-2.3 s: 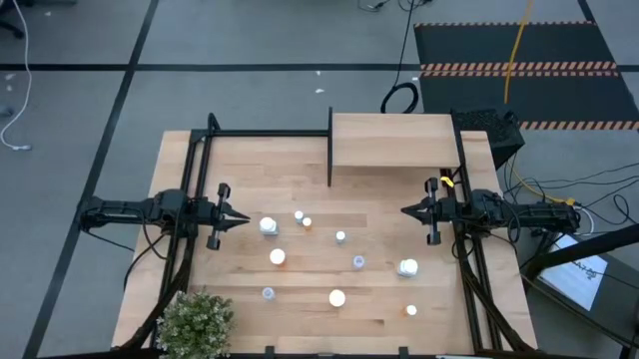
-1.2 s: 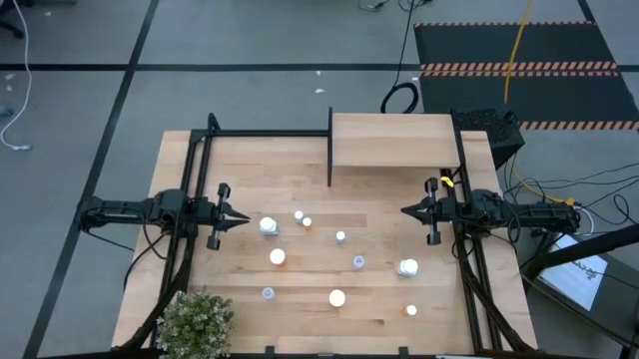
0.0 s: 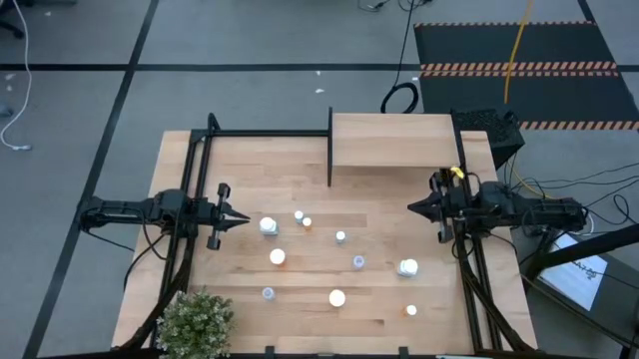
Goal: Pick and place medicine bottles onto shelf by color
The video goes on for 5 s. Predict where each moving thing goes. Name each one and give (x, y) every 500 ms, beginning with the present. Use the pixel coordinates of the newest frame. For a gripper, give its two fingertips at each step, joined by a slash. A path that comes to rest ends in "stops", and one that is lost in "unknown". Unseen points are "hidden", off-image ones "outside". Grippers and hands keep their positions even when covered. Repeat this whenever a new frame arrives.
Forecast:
robot's left gripper: (251, 220)/(250, 223) (251, 220)/(250, 223) (251, 220)/(250, 223) (241, 209)/(241, 212) (244, 198)/(243, 201) (266, 207)/(265, 210) (271, 209)/(271, 212) stops
robot's right gripper: (408, 206)/(408, 206) (415, 196)/(415, 196) (410, 190)/(410, 190) (400, 192)/(400, 192) (392, 196)/(392, 196) (382, 210)/(382, 210) (382, 222)/(382, 221) (393, 251)/(394, 245) (408, 269)/(408, 262) (414, 271)/(415, 258) (411, 276)/(412, 258)

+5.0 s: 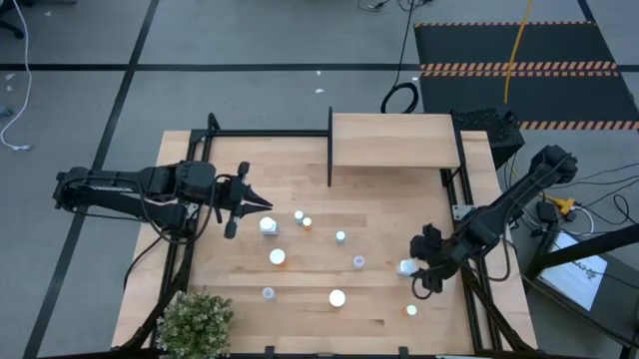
white square medicine bottle: (407, 268) (407, 268) (407, 268) (407, 268) (408, 266) (407, 252) (401, 219) (402, 174) (410, 138) (414, 117) (408, 104)
robot's left gripper: (273, 206)/(273, 208) (274, 205)/(273, 208) (274, 201)/(274, 204) (274, 201)/(274, 204) (274, 201)/(274, 204) (274, 201)/(274, 204) (274, 202)/(273, 205) (275, 200)/(274, 203) (276, 188)/(276, 191) stops
robot's right gripper: (411, 276)/(412, 258) (407, 274)/(408, 256) (405, 271)/(406, 260) (405, 271)/(406, 260) (409, 269)/(409, 257) (408, 256)/(408, 244) (401, 225)/(398, 213) (403, 177)/(401, 165) (410, 144)/(410, 131) (417, 121)/(418, 108) (403, 112)/(405, 99)

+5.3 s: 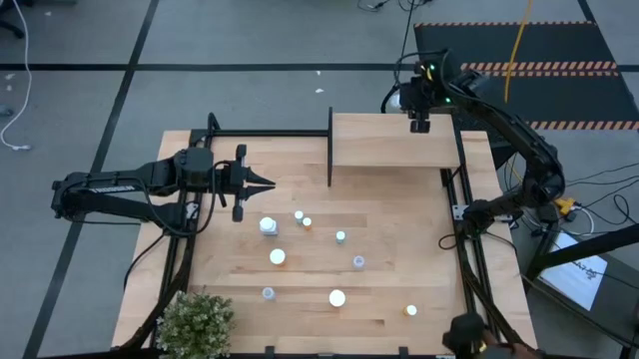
white square medicine bottle: (401, 102) (407, 104) (404, 110) (405, 114) (389, 137) (362, 163) (347, 175) stops
robot's left gripper: (276, 184)/(276, 187) (276, 184)/(276, 187) (276, 182)/(276, 185) (276, 180)/(276, 183) (312, 153)/(315, 171) (341, 155)/(345, 183) (346, 167)/(346, 187) (345, 172)/(345, 187) stops
robot's right gripper: (400, 107)/(401, 94) (406, 108)/(407, 96) (397, 110)/(402, 99) (403, 119)/(409, 109) (387, 141)/(392, 131) (358, 170)/(359, 157) (347, 183)/(346, 169) stops

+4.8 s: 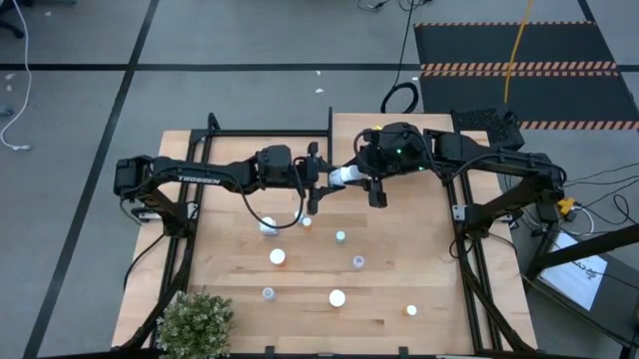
white square medicine bottle: (344, 176) (345, 177) (344, 177) (341, 170) (334, 161) (334, 164) (334, 163) (333, 162) (336, 159) (356, 146) (401, 102)
robot's left gripper: (345, 173)/(345, 187) (347, 171)/(347, 189) (346, 174)/(347, 187) (339, 161)/(341, 173) (330, 154)/(332, 165) (330, 155)/(331, 165) (330, 154)/(332, 164) (330, 153)/(332, 164) (330, 153)/(332, 164) (318, 136)/(326, 157) (318, 136)/(325, 155)
robot's right gripper: (344, 183)/(344, 170) (345, 184)/(344, 170) (344, 183)/(343, 169) (342, 175)/(350, 160) (333, 176)/(349, 160) (332, 172)/(345, 158) (328, 168)/(341, 154) (326, 164)/(337, 153) (327, 162)/(336, 153) (353, 148)/(362, 139) (401, 96)/(415, 92)

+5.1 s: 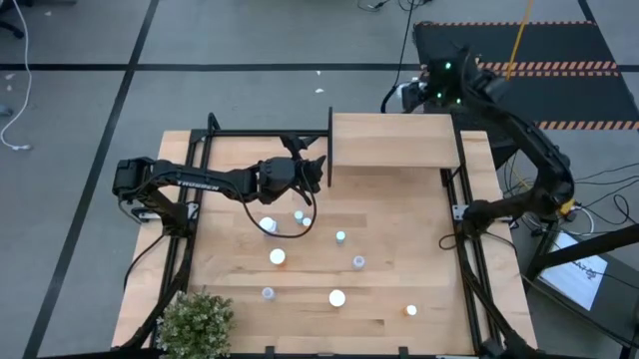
white square medicine bottle: (410, 94) (427, 100) (440, 106) (438, 111) (436, 116) stops
robot's right gripper: (405, 90)/(419, 87) (424, 97)/(438, 95) (432, 105)/(447, 104) (424, 115)/(439, 114) (429, 116)/(443, 114) (429, 116)/(444, 115) (428, 116)/(444, 115) (428, 119)/(443, 118) (425, 119)/(443, 117) (425, 112)/(442, 110) (430, 101)/(448, 99)

